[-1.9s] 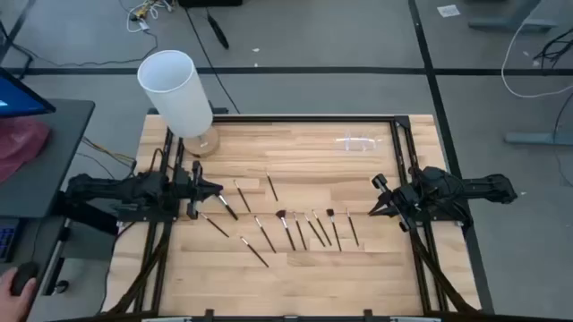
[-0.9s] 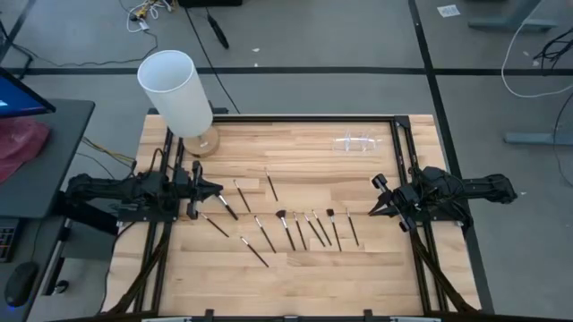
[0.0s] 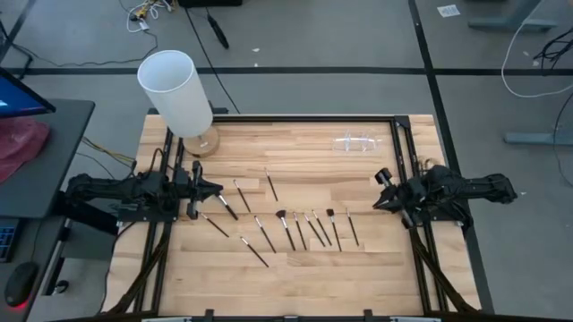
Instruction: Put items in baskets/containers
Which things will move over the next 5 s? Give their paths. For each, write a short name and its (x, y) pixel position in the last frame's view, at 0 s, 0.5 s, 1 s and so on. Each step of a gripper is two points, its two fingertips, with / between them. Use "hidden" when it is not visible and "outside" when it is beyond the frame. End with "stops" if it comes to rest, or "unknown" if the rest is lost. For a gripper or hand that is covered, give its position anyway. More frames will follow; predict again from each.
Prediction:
robot's right gripper: (375, 205)/(374, 204) (355, 183)/(355, 182) (343, 183)/(343, 182) (325, 205)/(326, 203) (328, 232)/(333, 224) (330, 224)/(335, 217) (328, 225)/(333, 217) (330, 221)/(334, 217) (330, 224)/(335, 219) stops

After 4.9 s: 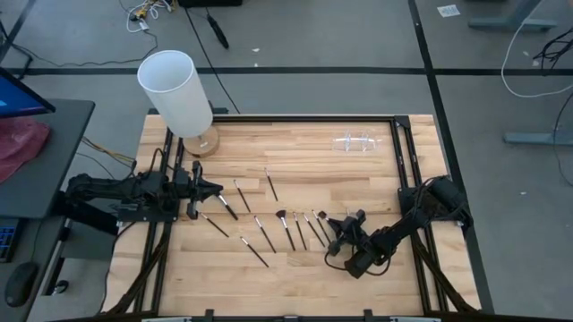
flat-headed makeup brush: (336, 228) (342, 225) (335, 223) (318, 223) (315, 209) (314, 204) (317, 214) (317, 222) (316, 223) (316, 225) (312, 225)
robot's left gripper: (223, 188)/(223, 188) (223, 188)/(223, 188) (223, 188)/(223, 188) (222, 187)/(222, 187) (230, 187)/(230, 188) (264, 196)/(264, 197) (298, 197)/(294, 213) (309, 212)/(301, 230) (308, 221)/(303, 231) (304, 228)/(303, 230) (304, 222)/(304, 223)
robot's right gripper: (332, 221)/(332, 221) (334, 218)/(334, 218) (329, 217)/(329, 216) (307, 219)/(307, 219) (305, 202)/(305, 202) (304, 198)/(304, 198) (307, 213)/(307, 213) (308, 221)/(308, 221) (308, 223)/(308, 223) (308, 225)/(308, 224) (311, 223)/(311, 213)

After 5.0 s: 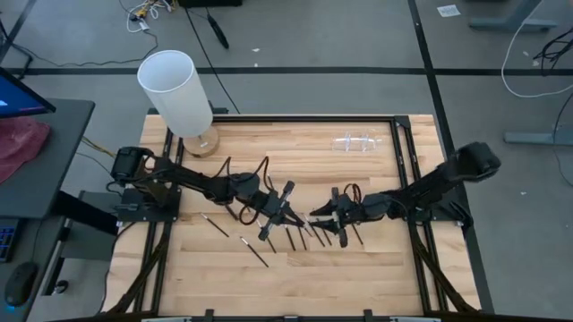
flat-headed makeup brush: (312, 225) (307, 206) (306, 206) (313, 188) (321, 171) (328, 156) (334, 146) (341, 135) stops
robot's left gripper: (304, 222)/(304, 223) (308, 201)/(308, 202) (307, 201)/(307, 203) (308, 201)/(307, 204) (293, 190)/(291, 204) (291, 201)/(289, 212) stops
robot's right gripper: (311, 223)/(311, 213) (308, 215)/(310, 202) (300, 211)/(302, 204) (301, 205)/(302, 205) (312, 192)/(312, 192) (337, 124)/(337, 124) (339, 118)/(339, 118) (337, 122)/(337, 122) (334, 125)/(338, 124) (333, 127)/(339, 124) (336, 121)/(342, 118)

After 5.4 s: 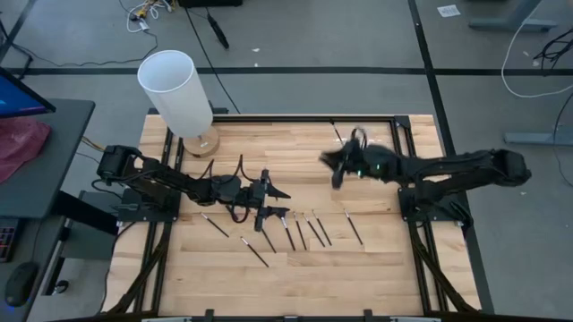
thin black makeup brush: (354, 227) (354, 227) (354, 227) (354, 227) (354, 227) (358, 229) (361, 230) (365, 230) stops
robot's right gripper: (318, 161)/(321, 157) (313, 205)/(313, 202) (337, 206)/(341, 198) (346, 217)/(352, 208) (345, 220)/(351, 212) (347, 217)/(350, 214) (347, 217)/(347, 217) (354, 222)/(355, 221) (358, 222)/(364, 216) (360, 225)/(368, 217) (360, 222)/(362, 220)

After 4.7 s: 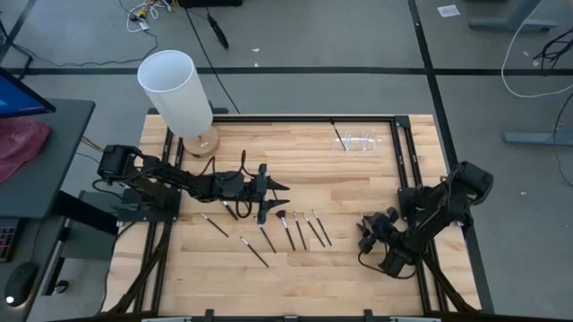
thin black makeup brush: (367, 230) (368, 228) (366, 227) (358, 226) (345, 224) (333, 223) (330, 223) (329, 224) (329, 229) (324, 225) (319, 219)
robot's left gripper: (289, 189)/(290, 200) (289, 190)/(290, 201) (290, 191)/(290, 202) (291, 202)/(289, 213) (313, 214)/(309, 224) (318, 211)/(313, 221) (319, 213)/(315, 223) (318, 217)/(316, 219) (316, 221)/(315, 221) (314, 211)/(314, 211) (314, 206)/(313, 207)
robot's right gripper: (357, 223)/(364, 216) (360, 222)/(361, 221) (361, 224)/(361, 224) (343, 215)/(344, 215) (325, 214)/(326, 214) (319, 216)/(319, 216) (317, 218)/(317, 218) (317, 218)/(317, 218) (318, 224)/(320, 219) (328, 225)/(331, 215) (313, 217)/(316, 209)

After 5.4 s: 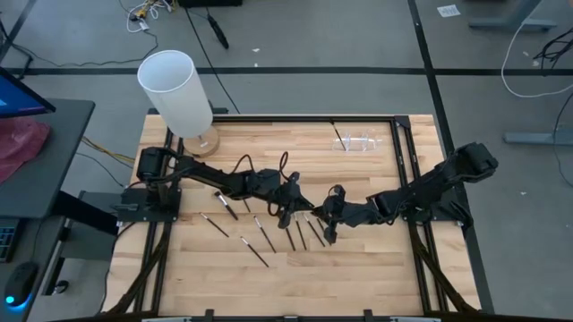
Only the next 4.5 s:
thin black makeup brush: (315, 214) (333, 191) (347, 165) (352, 130) (361, 130) (360, 134) (358, 138) stops
robot's left gripper: (314, 206)/(313, 208) (307, 197)/(305, 205) (296, 195)/(295, 203) (296, 203)/(296, 210) stops
robot's right gripper: (311, 213)/(311, 211) (322, 202)/(323, 202) (351, 159)/(352, 159) (351, 120)/(352, 120) (355, 126)/(356, 125) (356, 132)/(357, 132) (354, 134)/(357, 132) (352, 124)/(357, 122) (326, 155)/(328, 152) (317, 215)/(318, 211)

